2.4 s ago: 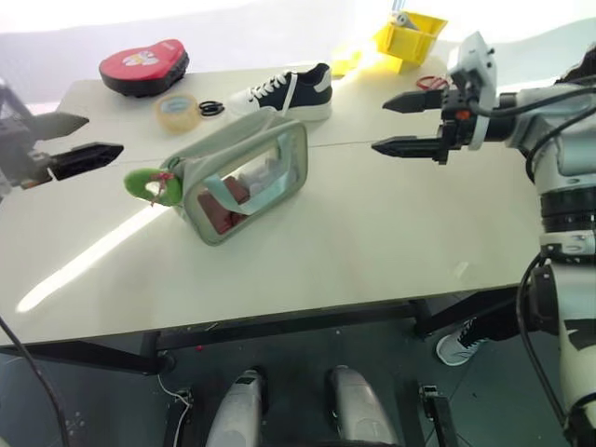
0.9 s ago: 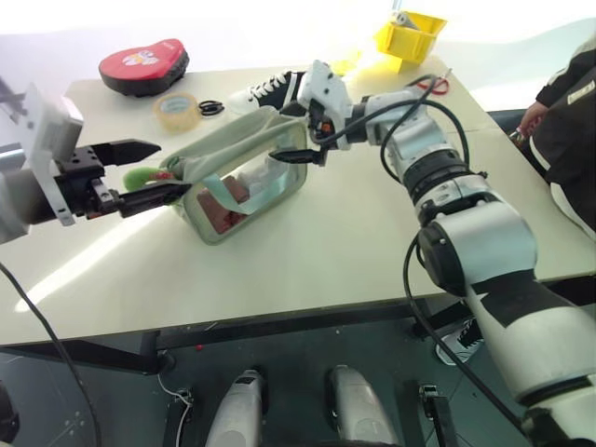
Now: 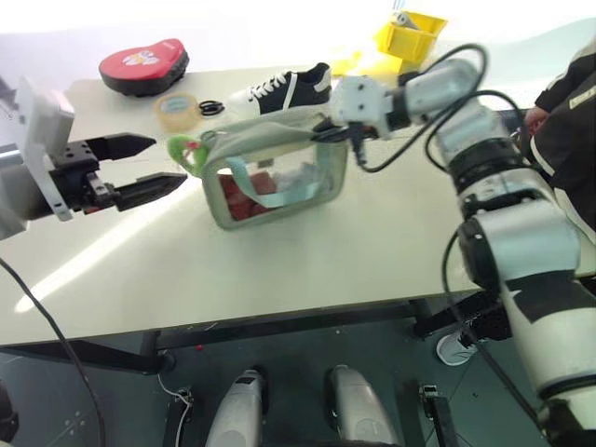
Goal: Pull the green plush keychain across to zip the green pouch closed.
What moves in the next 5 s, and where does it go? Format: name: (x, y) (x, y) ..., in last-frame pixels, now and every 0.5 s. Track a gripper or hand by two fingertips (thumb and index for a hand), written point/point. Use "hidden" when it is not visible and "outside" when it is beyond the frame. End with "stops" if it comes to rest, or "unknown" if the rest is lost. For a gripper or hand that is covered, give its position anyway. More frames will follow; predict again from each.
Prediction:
green pouch with clear window: (272, 166) (266, 198) (238, 187) (248, 162) (238, 181) (229, 203) (227, 209) stops
green plush keychain: (188, 155) (179, 206) (147, 158) (182, 118) (169, 138) (150, 180) (141, 199) (141, 199) (140, 199) (141, 194) (141, 193)
left gripper: (156, 141)/(188, 176) (150, 132)/(182, 168) (153, 130)/(184, 165) (152, 130)/(183, 166) (151, 129)/(182, 166) (150, 129)/(181, 166) (149, 131)/(179, 168) (144, 133)/(174, 170) (130, 136)/(162, 170) (102, 172)/(132, 195) (111, 178)/(139, 198)
right gripper: (312, 129)/(310, 139) (313, 187)/(312, 197) (287, 152)/(284, 160) (291, 133)/(287, 139) (273, 162)/(269, 171) (268, 180)/(266, 192) (274, 182)/(274, 208) (288, 183)/(286, 200) (298, 184)/(296, 193) stops
human hand: (531, 132)/(523, 136) (515, 137)/(507, 141) (532, 139)/(524, 142) stops

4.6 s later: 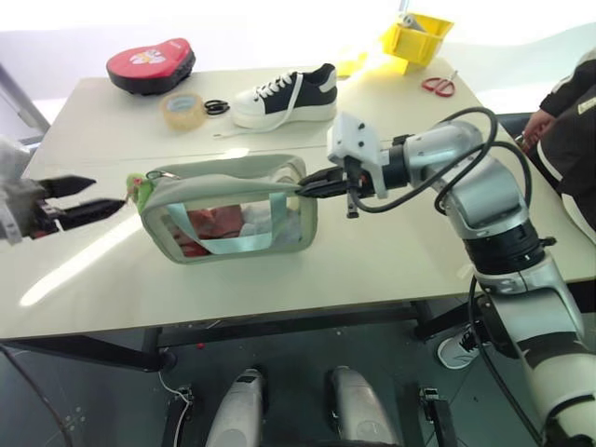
green plush keychain: (142, 193) (141, 193) (139, 188) (136, 178) (160, 173) (183, 168) (192, 162) (190, 153) (183, 155) (199, 140) (219, 121)
left gripper: (97, 181)/(127, 201) (115, 177)/(143, 197) (122, 175)/(143, 190) (128, 173)/(134, 180) (132, 169)/(146, 185) (136, 165)/(159, 191) (148, 194)/(167, 216) (158, 197)/(162, 202) (156, 199)/(160, 204) (160, 199)/(164, 204) (164, 199)/(168, 204)
right gripper: (298, 183)/(294, 192) (296, 184)/(292, 194) (295, 184)/(292, 194) (295, 184)/(292, 193) (295, 183)/(292, 192) (295, 181)/(292, 191) (294, 180)/(290, 190) (292, 180)/(288, 189) (275, 108)/(269, 161) (229, 95)/(225, 135) (218, 104)/(216, 122)

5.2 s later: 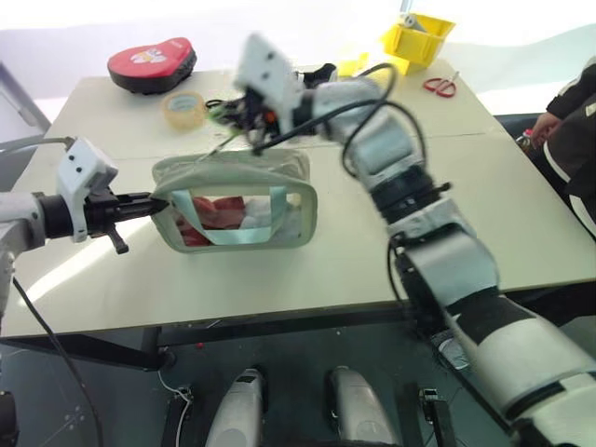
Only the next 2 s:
green plush keychain: (226, 114) (291, 150) (335, 203) (329, 200) (325, 216)
left gripper: (166, 199)/(170, 204) (169, 198)/(172, 202) (172, 196)/(176, 200) (171, 197)/(175, 202) (161, 185)/(175, 198)
right gripper: (213, 108)/(212, 116) (286, 140)/(284, 149) (331, 195)/(329, 201) (327, 182)/(320, 196) (357, 147)/(351, 187)

